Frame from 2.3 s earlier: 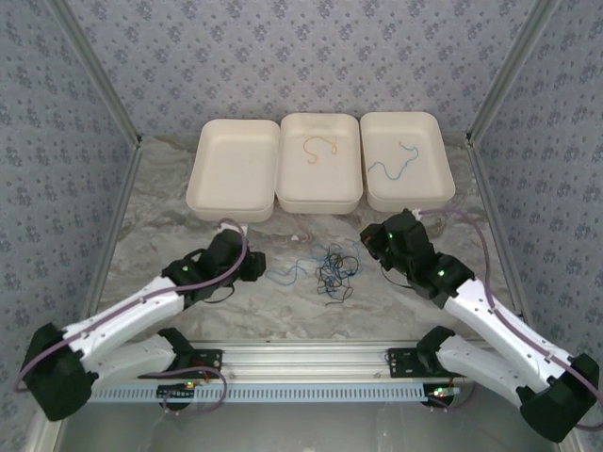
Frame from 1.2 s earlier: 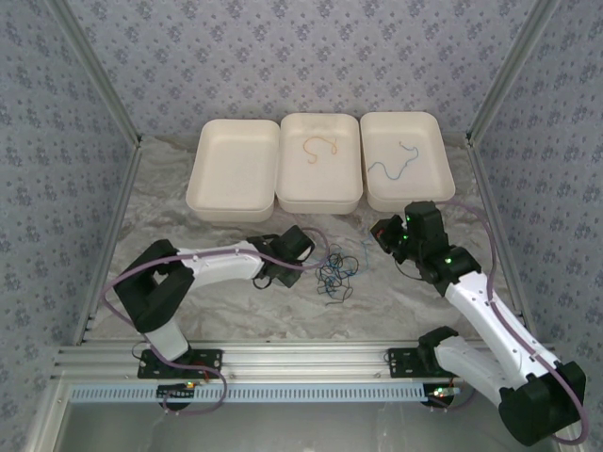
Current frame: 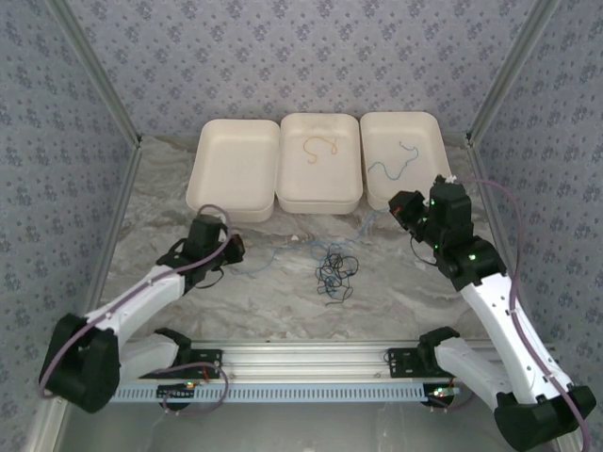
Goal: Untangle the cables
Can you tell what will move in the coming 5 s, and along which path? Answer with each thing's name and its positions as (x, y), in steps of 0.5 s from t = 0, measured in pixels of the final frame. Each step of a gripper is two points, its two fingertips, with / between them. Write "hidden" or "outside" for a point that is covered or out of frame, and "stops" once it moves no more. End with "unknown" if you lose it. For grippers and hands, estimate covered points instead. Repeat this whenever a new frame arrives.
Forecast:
blue cable: (313, 244) (311, 228) (316, 220) (362, 176) (393, 172) (399, 171) (401, 167) (397, 171) (394, 175) stops
robot's left gripper: (241, 245)/(241, 245) (201, 252)/(202, 251) (201, 218)/(201, 217) (319, 79)/(319, 79) (367, 120)/(367, 119) (375, 118)/(375, 118) (383, 125)/(383, 125) (377, 139)/(391, 131) (358, 131)/(373, 125) (284, 214)/(301, 208) (312, 255)/(329, 253)
robot's right gripper: (393, 198)/(394, 199) (433, 178)/(433, 178) (439, 188)/(439, 189) (444, 184)/(444, 185) (434, 161)/(435, 161) (439, 123)/(439, 123) (429, 138)/(430, 139) (423, 148)/(434, 157) (422, 142)/(435, 152) (361, 247)/(373, 253) (347, 265)/(354, 273)

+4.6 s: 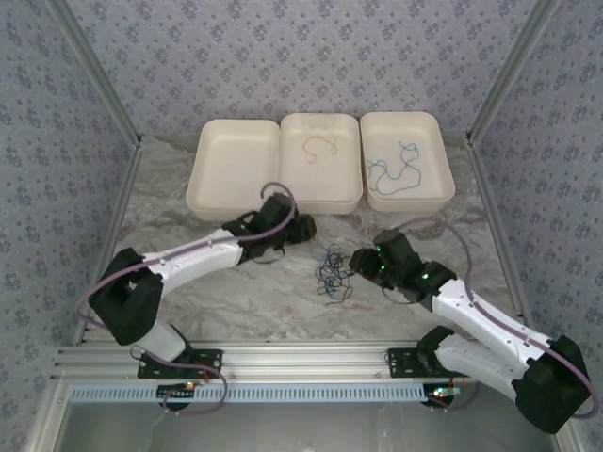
black cable: (338, 269) (338, 269) (339, 269) (343, 264) (351, 250) (361, 234) (355, 225) (346, 217) (339, 213) stops
thin black cable: (334, 278) (334, 278) (334, 278) (330, 273) (319, 260) (306, 246) (313, 245) (326, 248) (334, 250) stops
blue cable: (329, 268) (329, 270) (329, 273) (323, 273) (318, 266) (327, 255) (333, 252) (337, 252) stops
robot's left gripper: (291, 230)/(310, 225) (314, 257)/(329, 255) (325, 257)/(333, 256) (320, 256)/(320, 256) (246, 240)/(247, 240) (220, 241)/(220, 241) (219, 241)/(219, 240) (271, 234)/(291, 237) (306, 234)/(325, 242) (322, 219)/(336, 227) (325, 215)/(325, 216)
robot's right gripper: (354, 260)/(366, 267) (347, 265)/(353, 272) (349, 266)/(352, 271) (356, 265)/(357, 266) (395, 243)/(395, 243) (403, 208)/(403, 208) (416, 171)/(416, 171) (360, 180)/(361, 180) (354, 177)/(354, 178) (351, 179)/(351, 179) (356, 179)/(356, 179)

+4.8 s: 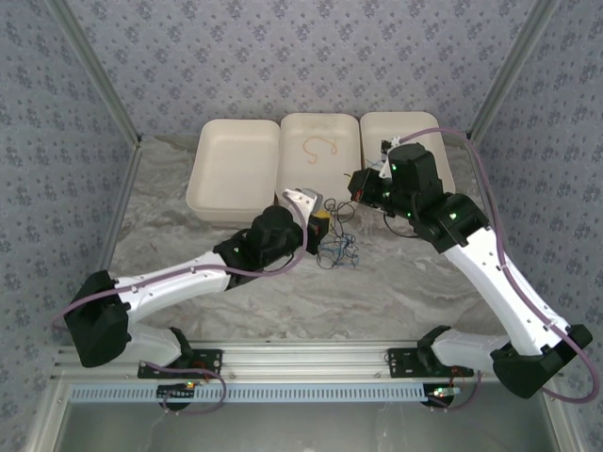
black cable: (340, 211) (341, 210) (343, 209) (339, 213) (337, 216) (343, 207) (347, 197) (357, 208) (373, 223) (377, 215) (369, 219)
thin black cable: (334, 249) (334, 248) (335, 248) (334, 250) (332, 250) (320, 245) (297, 240) (283, 243) (278, 250) (289, 256) (296, 256)
blue cable: (341, 251) (342, 251) (343, 251) (342, 253) (340, 254) (332, 248) (309, 244) (294, 249) (295, 248) (307, 250) (312, 250)
robot's left gripper: (328, 216)/(329, 217) (306, 222)/(306, 222) (314, 222)/(329, 239) (325, 220)/(338, 238) (330, 219)/(330, 219) (295, 218)/(296, 219) (241, 226)/(241, 226) (209, 236)/(209, 235) (165, 238)/(165, 238) (212, 240)/(222, 237) (271, 236)/(291, 243)
robot's right gripper: (352, 181)/(352, 181) (365, 173)/(365, 173) (360, 175)/(361, 175) (355, 180)/(355, 180) (353, 186)/(353, 186) (377, 165)/(378, 166) (415, 152)/(415, 152) (427, 157)/(427, 157) (470, 180)/(470, 181) (437, 164)/(437, 165) (413, 180)/(414, 181)

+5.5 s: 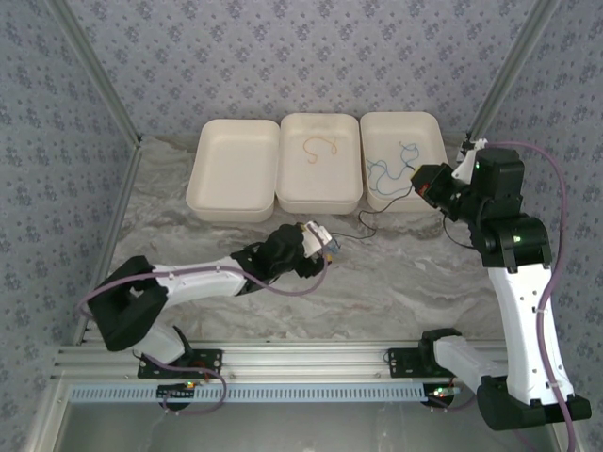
black cable: (372, 215) (386, 175) (400, 135) (438, 86) (462, 68) (400, 130) (343, 184) (328, 196) (332, 194) (337, 192) (339, 189)
thin black cable: (298, 256) (292, 256) (287, 256) (273, 255) (252, 248) (246, 246) stops
blue cable: (316, 250) hidden hidden hidden hidden hidden (261, 250) stops
robot's left gripper: (310, 233)/(327, 255) (333, 247)/(333, 247) (323, 264)/(324, 265) (305, 256)/(305, 257) (267, 245)/(274, 246) (263, 213)/(282, 215) (288, 236)/(300, 241) (298, 242)/(316, 249) (308, 234)/(324, 236) (315, 220)/(330, 221) (332, 210)/(333, 210)
robot's right gripper: (414, 174)/(415, 175) (414, 160)/(415, 160) (465, 48)/(465, 49) (520, 17)/(520, 17) (530, 14)/(530, 15) (439, 95)/(439, 96) (373, 140)/(373, 140) (362, 157)/(362, 157) (374, 160)/(374, 160) stops

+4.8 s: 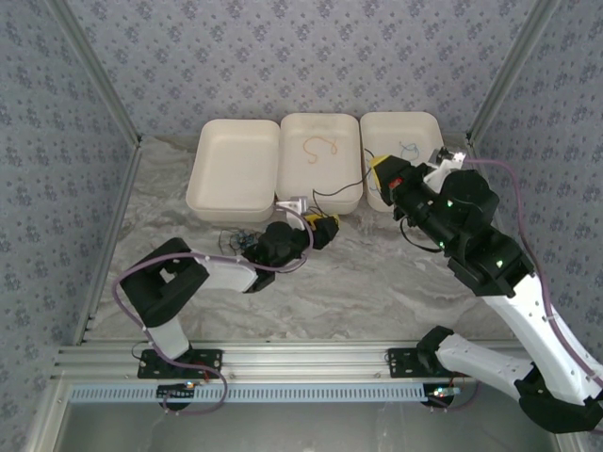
black cable: (339, 190) (349, 182) (366, 155) (335, 155) (282, 154) (249, 171) (242, 184) (243, 189) stops
robot's left gripper: (325, 216)/(337, 216) (317, 215)/(317, 215) (278, 222)/(279, 221) (272, 228)/(273, 228) (228, 196)/(229, 195) (218, 190)/(218, 190) (216, 190)/(217, 190) (205, 195)/(229, 176) (200, 232)/(220, 216) (217, 257)/(235, 239) (226, 241)/(234, 232)
robot's right gripper: (374, 161)/(374, 162) (400, 150)/(400, 151) (461, 96)/(460, 97) (465, 82)/(464, 83) (303, 78)/(303, 78) (259, 91)/(261, 93) (258, 117)/(267, 125) (268, 100)/(283, 106) (280, 218)/(294, 221) (275, 251)/(287, 256) (283, 252)/(283, 252)

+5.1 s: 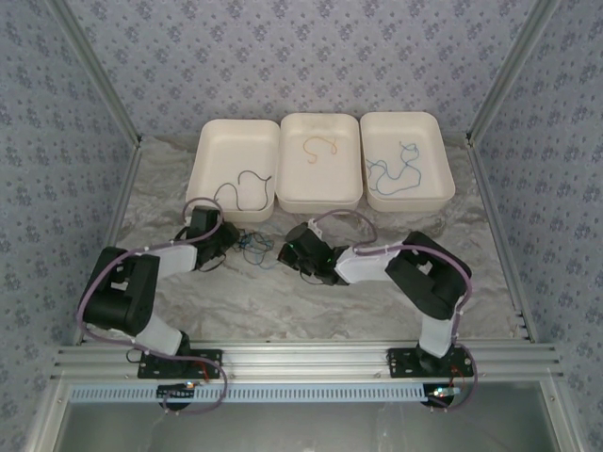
thin black cable: (245, 245) (249, 242) (308, 240) (406, 223) (403, 213) (369, 231) (334, 249) (334, 249) (333, 250) (314, 252) (295, 255)
blue cable: (259, 250) (261, 241) (326, 240) (405, 213) (391, 191) (373, 211) (355, 232) (358, 230) (362, 231) (362, 241) (385, 250)
robot's left gripper: (227, 240)/(234, 233) (226, 239)/(226, 239) (216, 244)/(216, 244) (203, 251)/(204, 250) (211, 238)/(220, 232) (224, 232)/(241, 225) (254, 258)/(274, 259) (275, 269)/(297, 270) (286, 264)/(287, 264) (224, 252)/(225, 252) (181, 259)/(182, 259)
robot's right gripper: (284, 251)/(284, 252) (300, 243)/(301, 244) (370, 218)/(370, 218) (436, 148)/(436, 148) (392, 130)/(392, 130) (375, 160)/(376, 160) (376, 206)/(377, 206) (383, 204)/(384, 205) (398, 210)/(399, 210) (409, 222)/(410, 223) (436, 239)/(437, 240)

